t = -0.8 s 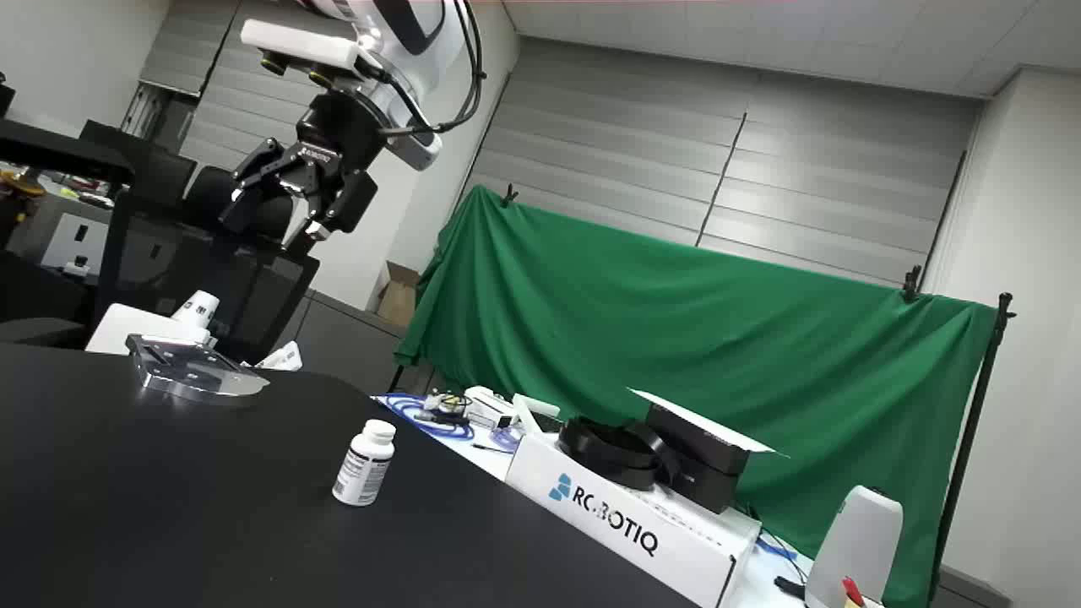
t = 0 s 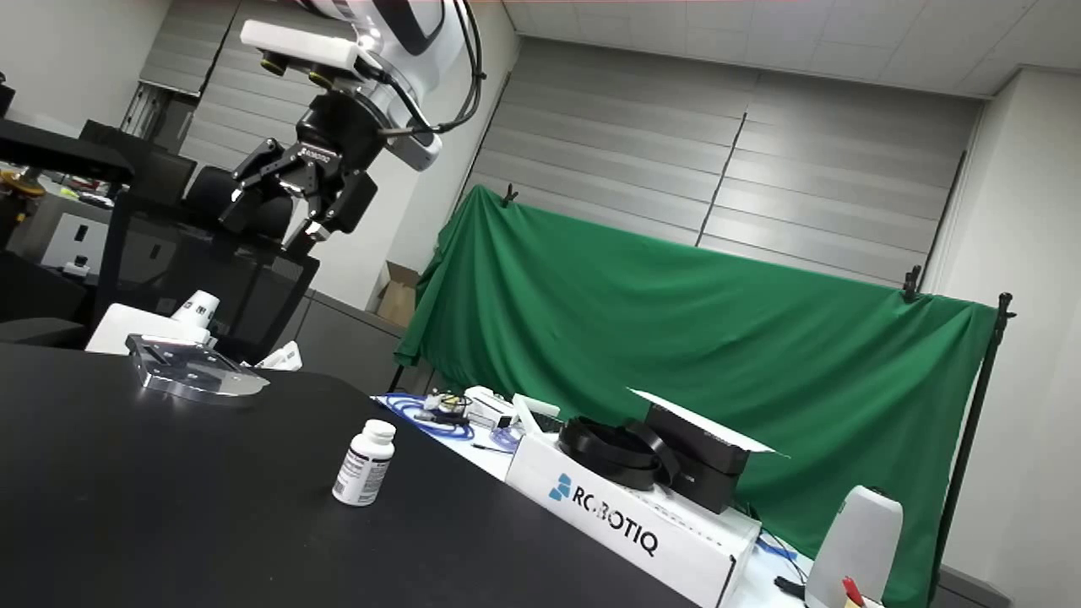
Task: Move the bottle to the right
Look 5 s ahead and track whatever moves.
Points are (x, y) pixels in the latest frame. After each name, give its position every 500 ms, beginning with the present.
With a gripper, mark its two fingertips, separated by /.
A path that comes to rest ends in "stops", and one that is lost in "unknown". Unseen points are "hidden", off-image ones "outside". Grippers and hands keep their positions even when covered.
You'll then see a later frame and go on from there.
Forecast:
white pill bottle: (365, 464) (365, 464) (365, 464) (365, 464) (365, 464) (365, 464) (365, 464) (365, 464) (375, 465) (432, 452) (529, 429)
gripper: (290, 256)/(233, 229) (340, 269)/(275, 243) (489, 330)/(424, 308) (494, 378)/(440, 361) (442, 385)/(398, 366) (422, 405)/(384, 380) (411, 433)/(373, 406) (398, 450)/(363, 425) (383, 451)/(366, 438) (437, 431)/(418, 420) (543, 402)/(519, 393)

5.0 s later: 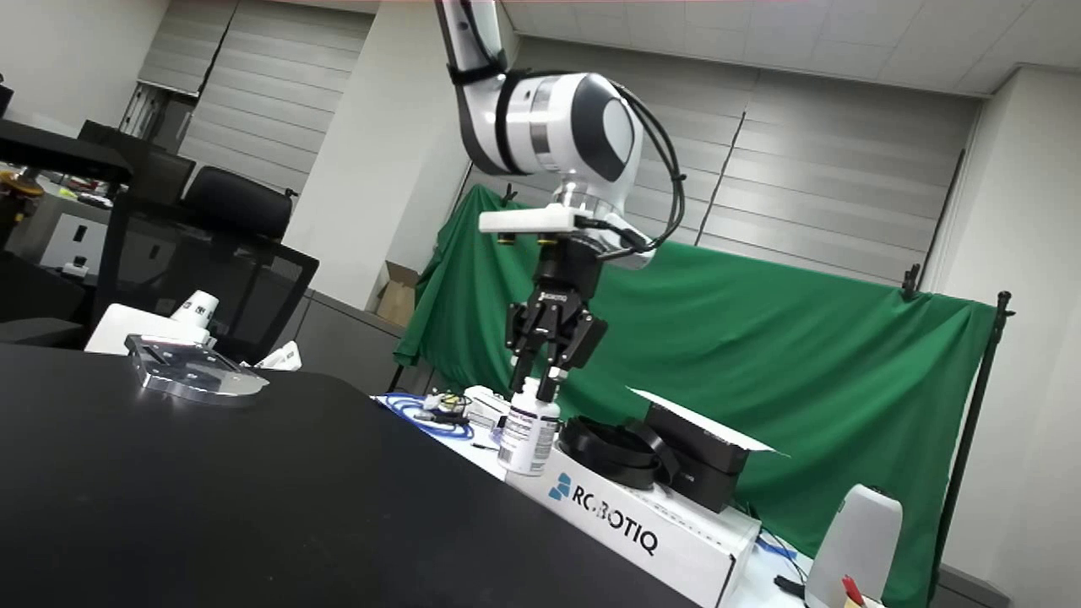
white pill bottle: (529, 429) (658, 432) (725, 438) (730, 439) (720, 449) (703, 512) (709, 535) (708, 561) (706, 586) (698, 603) (694, 606)
gripper: (543, 402)/(519, 393) (677, 394)/(641, 385) (763, 406)/(717, 395) (761, 403)/(716, 392) (751, 418)/(708, 405) (727, 489)/(691, 476) (732, 517)/(699, 501) (738, 552)/(706, 533) (727, 585)/(695, 565) (719, 602)/(688, 580) (735, 597)/(678, 559)

